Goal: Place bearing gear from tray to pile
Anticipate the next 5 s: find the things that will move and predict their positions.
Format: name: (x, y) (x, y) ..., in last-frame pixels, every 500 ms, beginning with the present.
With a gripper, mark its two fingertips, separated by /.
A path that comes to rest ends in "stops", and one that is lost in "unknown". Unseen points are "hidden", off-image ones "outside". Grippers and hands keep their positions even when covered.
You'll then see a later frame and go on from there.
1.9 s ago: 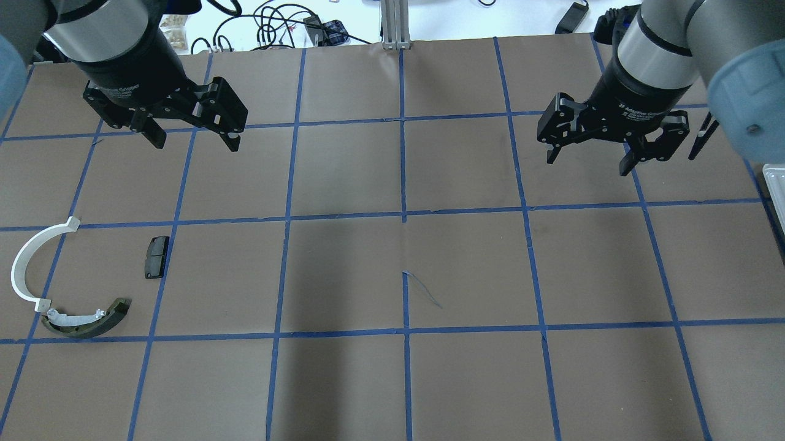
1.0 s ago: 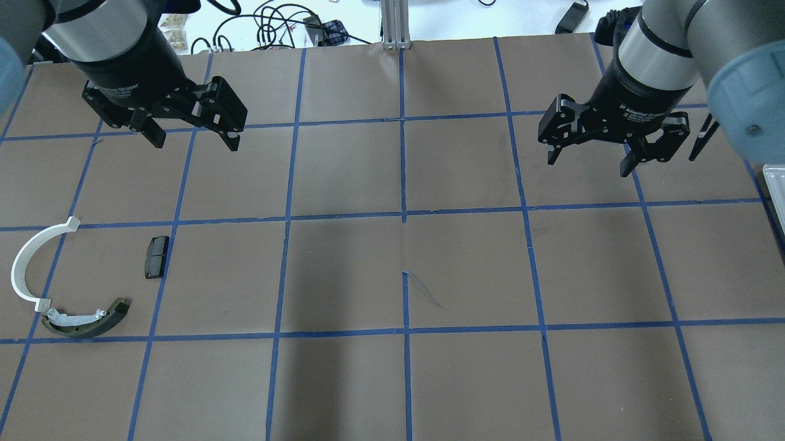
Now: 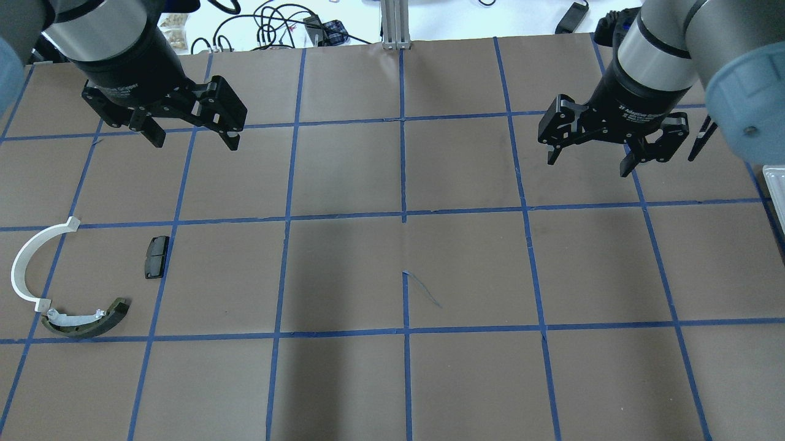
robot's right gripper: (553, 160)/(619, 171) (580, 157)/(647, 169) (690, 162)/(758, 170) outside outside outside outside outside outside outside outside

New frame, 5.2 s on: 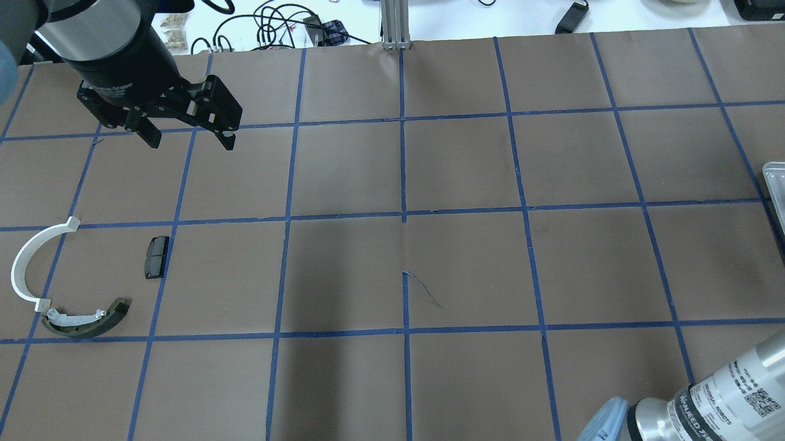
small black bearing gear: hidden hidden (742, 154) (648, 167) (479, 190) (377, 233) (366, 244) stops
robot's left gripper: (162, 142)/(230, 144) (162, 143)/(230, 144) (162, 142)/(230, 143) (162, 142)/(230, 143) (162, 141)/(229, 143) (161, 141)/(229, 143) (160, 141)/(228, 143) (159, 142)/(226, 143) (173, 156)/(238, 153) (270, 194)/(323, 183) (326, 238)/(371, 229)
robot's right gripper: outside outside (747, 151)/(761, 153) (571, 140)/(583, 143) (436, 182)/(446, 187) (374, 228)/(384, 233) (364, 243)/(374, 248) (373, 204)/(406, 217) (476, 149)/(522, 161) (612, 140)/(659, 137) (738, 164)/(773, 144)

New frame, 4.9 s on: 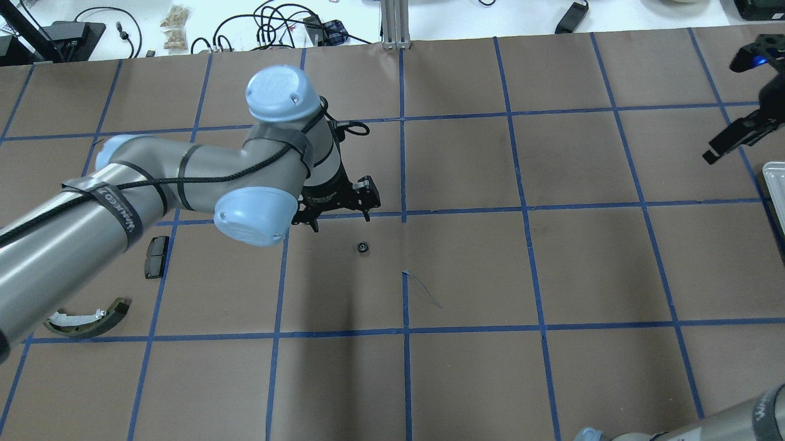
small black bearing gear: (363, 247) (363, 247) (363, 247) (363, 247) (361, 242) (305, 208) (189, 194) (140, 223) (112, 242) (117, 248) (121, 254)
robot's left gripper: (319, 228)/(366, 218) (339, 264)/(382, 256) (344, 255)/(385, 247) (348, 251)/(383, 245) (357, 244)/(368, 242) (301, 206)/(313, 205) (186, 197)/(198, 196) (108, 224)/(119, 225) (106, 244)/(117, 245) (98, 243)/(122, 245) (83, 228)/(124, 231)
robot's right gripper: (712, 157)/(751, 140) outside outside outside outside outside outside outside outside outside outside

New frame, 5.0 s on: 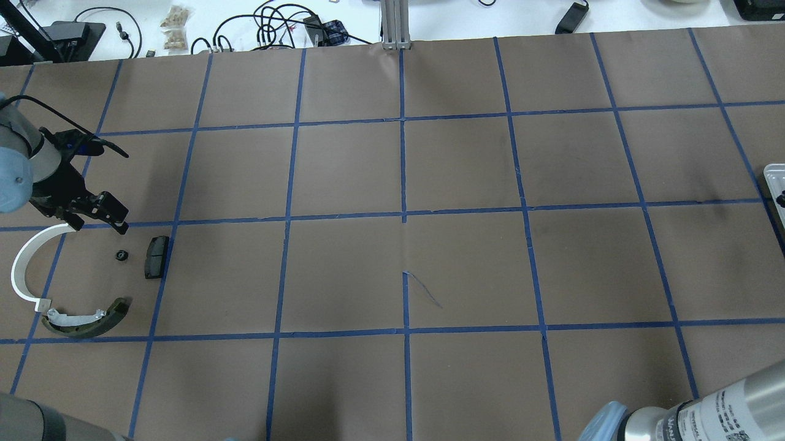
small black bearing gear: (780, 200) (660, 171) (559, 163) (491, 190) (424, 216) (379, 238) (373, 250) stops
robot's left gripper: (84, 226)/(125, 230) (107, 190)/(155, 192) (141, 147)/(195, 149) (163, 127)/(224, 129) (163, 125)/(226, 128) (161, 125)/(224, 128) (168, 125)/(230, 129) (175, 126)/(236, 131) (266, 182)/(319, 183) (337, 251)/(382, 245) (352, 266)/(394, 260)
robot's right gripper: outside (672, 162)/(677, 154) (534, 157)/(542, 152) (431, 182)/(441, 178) (394, 216)/(404, 211) (376, 243)/(386, 239) (368, 245)/(390, 235) (410, 197)/(452, 185) (484, 162)/(532, 159) (543, 150)/(600, 151) (577, 154)/(640, 157)

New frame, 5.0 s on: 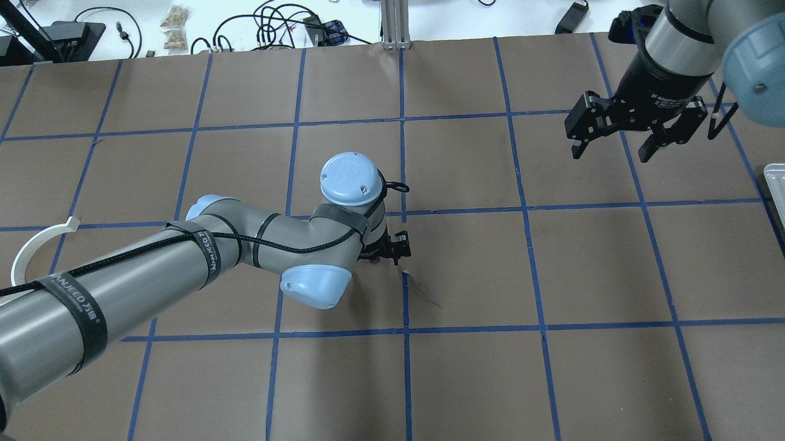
small black bearing gear: (372, 254) (372, 254) (367, 252) (314, 241) (262, 230) (213, 228) (171, 241) (128, 254) (102, 262) stops
robot's left gripper: (352, 266)/(394, 260) (365, 262)/(390, 259) (367, 255)/(389, 252) (368, 249)/(379, 248) (302, 231)/(314, 230) (177, 228)/(189, 227) (96, 252)/(106, 253) (93, 257)/(104, 257) (84, 250)/(111, 251) (73, 209)/(120, 209) (101, 145)/(160, 141)
robot's right gripper: (578, 154)/(640, 157) (581, 155)/(646, 161) (559, 162)/(625, 166) stops

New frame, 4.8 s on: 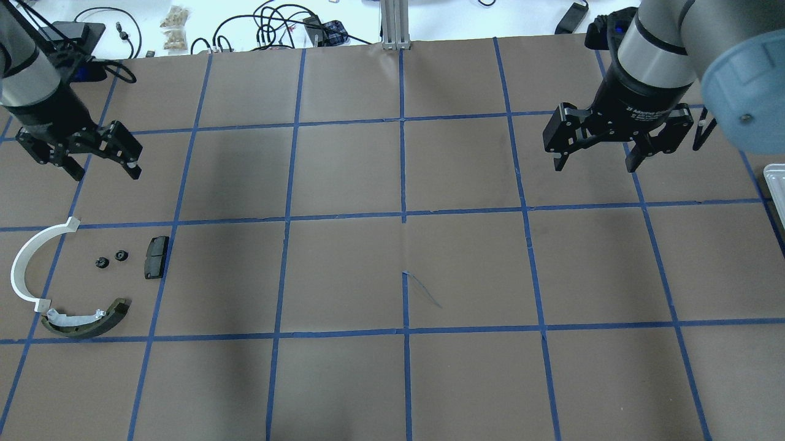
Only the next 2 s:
robot's left gripper: (84, 176)/(137, 175) (140, 128)/(205, 121) (187, 132)/(253, 132) (176, 150)/(242, 151) (176, 158)/(240, 157)

